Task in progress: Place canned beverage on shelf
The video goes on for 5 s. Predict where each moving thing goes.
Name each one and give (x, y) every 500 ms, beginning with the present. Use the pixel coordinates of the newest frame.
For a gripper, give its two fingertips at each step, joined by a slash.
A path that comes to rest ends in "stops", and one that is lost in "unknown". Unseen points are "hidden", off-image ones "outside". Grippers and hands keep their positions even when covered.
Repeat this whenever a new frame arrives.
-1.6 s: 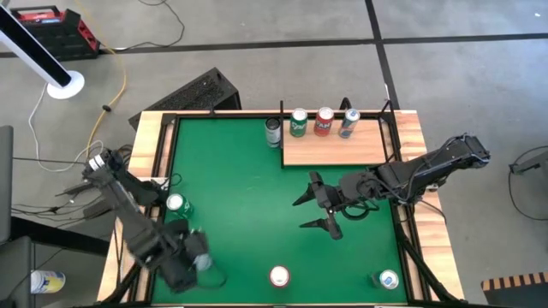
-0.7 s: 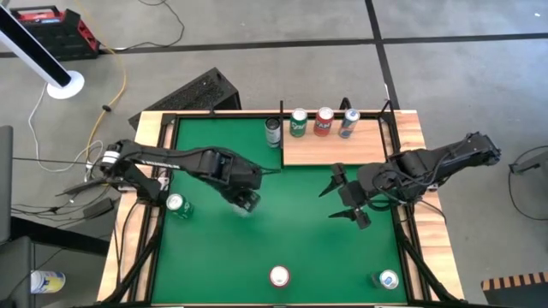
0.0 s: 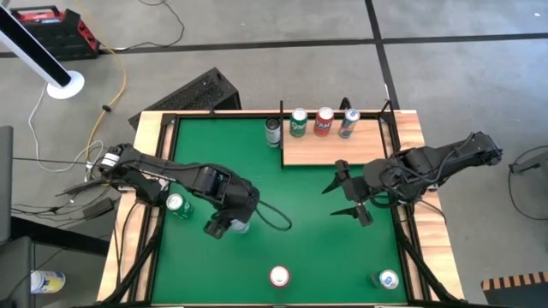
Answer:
light blue can with black top: (239, 222) hidden hidden hidden hidden hidden hidden hidden hidden (254, 222) hidden
robot's left gripper: (241, 212)/(233, 226) (235, 225)/(222, 236) (237, 235)/(224, 246) (238, 232)/(224, 247) (229, 224)/(231, 245) (219, 223)/(234, 235) (220, 230)/(237, 240) (221, 233)/(238, 243) (229, 226)/(239, 236) (252, 209)/(247, 223) (255, 210)/(242, 219)
robot's right gripper: (330, 215)/(323, 194) (318, 215)/(311, 194) (315, 216)/(308, 195) (316, 216)/(309, 195) (318, 216)/(311, 195) (321, 217)/(314, 196) (326, 217)/(319, 197) (327, 217)/(318, 197) (329, 218)/(320, 198) (337, 214)/(328, 194) (332, 211)/(324, 190)

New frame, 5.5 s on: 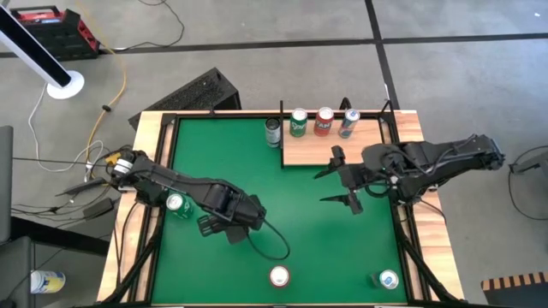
robot's left gripper: (244, 220)/(229, 225) (245, 221)/(230, 229) (248, 221)/(231, 229) (248, 215)/(232, 224) (237, 191)/(228, 205) (231, 189)/(228, 196) (222, 188)/(222, 191) (226, 199)/(226, 199) (233, 200)/(233, 200) (234, 201)/(234, 201) (232, 205)/(232, 205)
robot's right gripper: (320, 199)/(314, 178) (318, 197)/(313, 175) (319, 197)/(314, 176) (319, 197)/(314, 176) (301, 204)/(296, 183) (266, 216)/(264, 196) (246, 238)/(247, 218) (242, 235)/(242, 234) (242, 235)/(242, 234) (240, 226)/(240, 226) (242, 221)/(242, 221)

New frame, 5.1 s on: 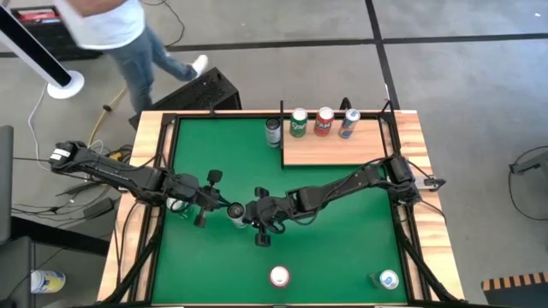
robot's left gripper: (232, 206)/(232, 206) (230, 208)/(230, 208) (228, 211)/(228, 211) (228, 211)/(228, 211) (223, 208)/(223, 208) (218, 201)/(218, 201) (196, 187)/(196, 187) (197, 190)/(197, 190) stops
robot's right gripper: (243, 221)/(243, 220) (244, 218)/(244, 217) (245, 215)/(245, 215) (246, 215)/(246, 214) (245, 217)/(245, 216) (235, 212)/(236, 205) (234, 215)/(236, 198) (232, 212)/(236, 195) (225, 216)/(231, 199) (226, 213)/(232, 196) (225, 207)/(231, 191)

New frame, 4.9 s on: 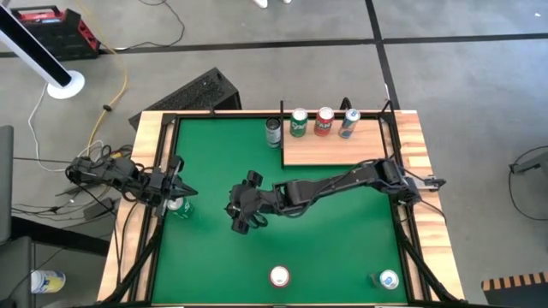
robot's right gripper: (225, 207)/(231, 191) (221, 207)/(225, 189) (226, 205)/(230, 187) (247, 218)/(248, 198) (254, 213)/(257, 194) (253, 219)/(257, 201) (235, 218)/(239, 201) (233, 211)/(237, 194) (230, 212)/(233, 194) (232, 205)/(232, 205) (230, 214)/(233, 196)

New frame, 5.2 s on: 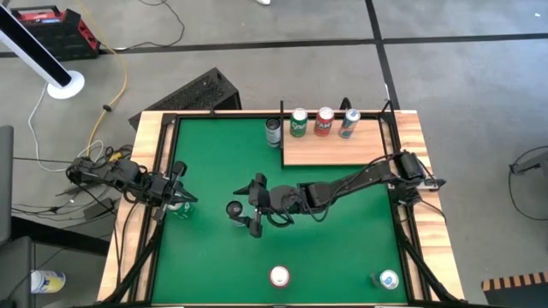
light blue can with black top: (236, 214) (236, 214) (236, 214) (236, 214) (236, 214) (236, 214) (236, 214) (258, 205) (322, 174) (342, 160) (363, 147)
robot's right gripper: (229, 217)/(234, 193) (230, 221)/(234, 196) (226, 222)/(232, 198) (228, 221)/(234, 198) (229, 221)/(235, 198) (230, 222)/(236, 199) (231, 218)/(235, 202) (252, 209)/(255, 192) (316, 177)/(319, 159) (361, 152)/(366, 139) (369, 137)/(379, 129)

